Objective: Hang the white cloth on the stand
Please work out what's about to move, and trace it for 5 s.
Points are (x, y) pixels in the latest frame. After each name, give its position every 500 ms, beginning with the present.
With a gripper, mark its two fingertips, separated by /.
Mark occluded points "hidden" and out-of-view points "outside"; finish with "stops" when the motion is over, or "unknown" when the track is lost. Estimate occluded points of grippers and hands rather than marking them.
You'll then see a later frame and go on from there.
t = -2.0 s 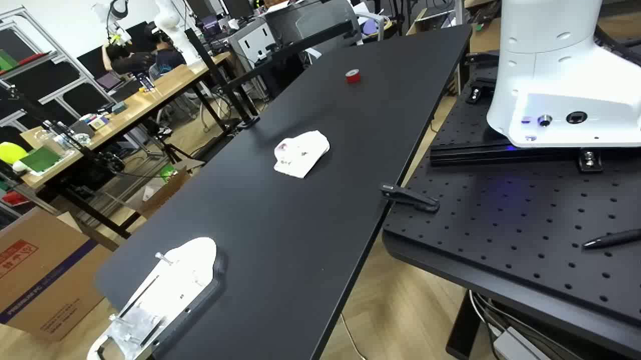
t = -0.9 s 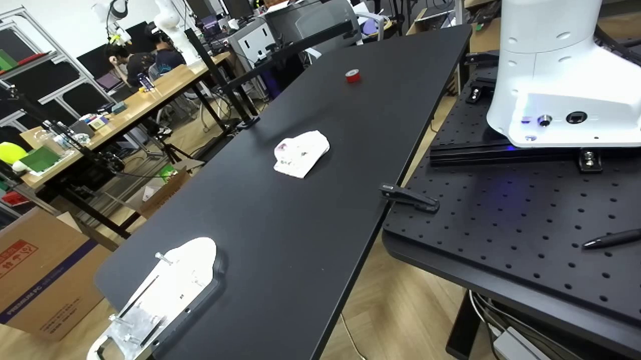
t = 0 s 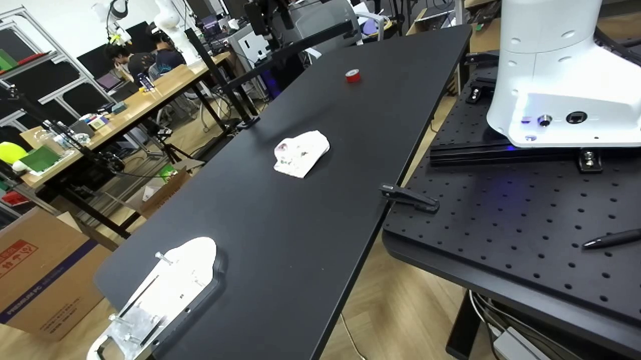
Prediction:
white patterned cloth: (301, 153) (301, 153) (301, 153) (301, 153) (301, 153) (301, 153) (301, 153) (301, 153) (301, 147) (294, 130) (289, 102)
black two-finger gripper: (272, 47)/(291, 28) (271, 54)/(291, 34) (263, 86)/(289, 68) (268, 113)/(297, 95) (282, 129)/(310, 110) (292, 135)/(317, 114) (297, 149)/(319, 129) (303, 151)/(315, 140) (304, 139)/(309, 135) (289, 110)/(294, 107) (278, 89)/(283, 86)

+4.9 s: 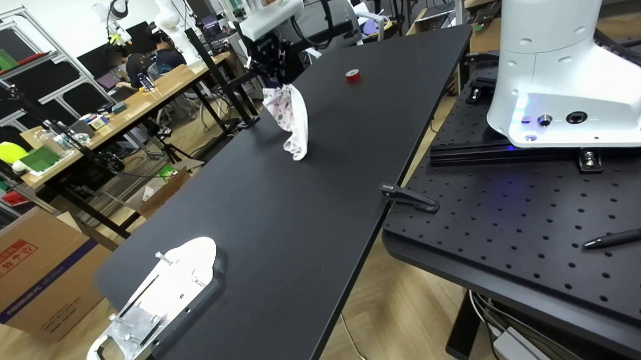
white patterned cloth: (289, 117) (286, 62) (316, 31) (331, 32) (340, 36) (343, 40) (349, 44) (350, 47) (355, 45) (361, 44) (366, 44)
black two-finger gripper: (278, 89)/(283, 86) outside outside outside outside outside outside (346, 5)/(350, 3) (333, 2)/(337, 0) (331, 10)/(345, 3) (330, 17)/(353, 6)

